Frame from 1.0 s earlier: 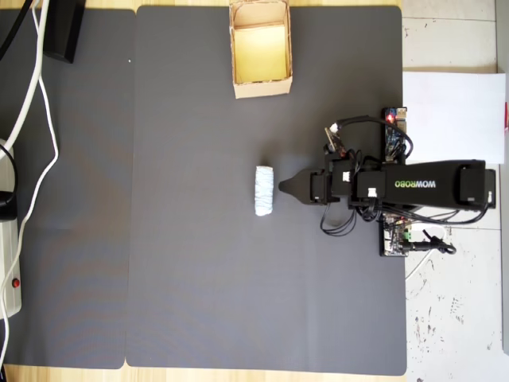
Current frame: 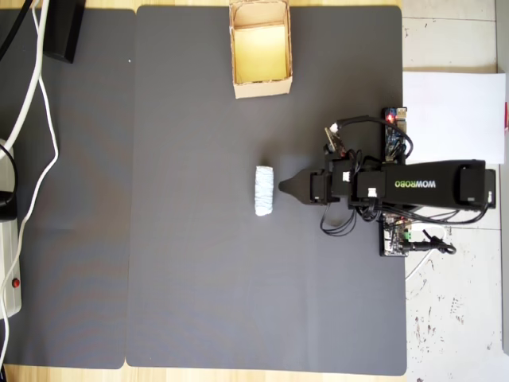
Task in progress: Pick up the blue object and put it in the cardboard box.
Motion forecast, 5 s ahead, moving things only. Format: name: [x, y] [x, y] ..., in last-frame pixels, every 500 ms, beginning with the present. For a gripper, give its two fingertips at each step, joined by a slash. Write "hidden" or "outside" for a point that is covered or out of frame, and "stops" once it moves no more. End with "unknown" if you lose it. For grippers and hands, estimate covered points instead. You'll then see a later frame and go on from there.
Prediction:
black robot gripper: [279, 186]/[282, 186] [279, 186]/[282, 186] [279, 186]/[282, 186] [279, 186]/[282, 186] [279, 186]/[282, 186] [279, 186]/[282, 186] [279, 186]/[282, 186] [277, 188]/[281, 188] [272, 195]/[275, 195] [262, 197]/[279, 195] [255, 195]/[280, 193]

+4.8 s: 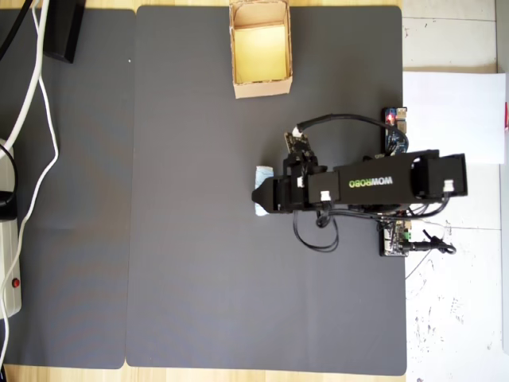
light blue rolled cloth: [264, 191] [271, 191] [269, 186] [269, 165] [262, 101] [262, 52] [270, 46] [275, 48] stops
black robot gripper: [252, 197]/[281, 194] [259, 192]/[280, 191] [256, 187]/[277, 186] [256, 163]/[275, 166] [251, 93]/[268, 104] [252, 38]/[269, 57] [253, 39]/[269, 58] [248, 94]/[258, 103] [254, 172]/[259, 173] [274, 194]/[276, 194] [278, 195]/[281, 195]

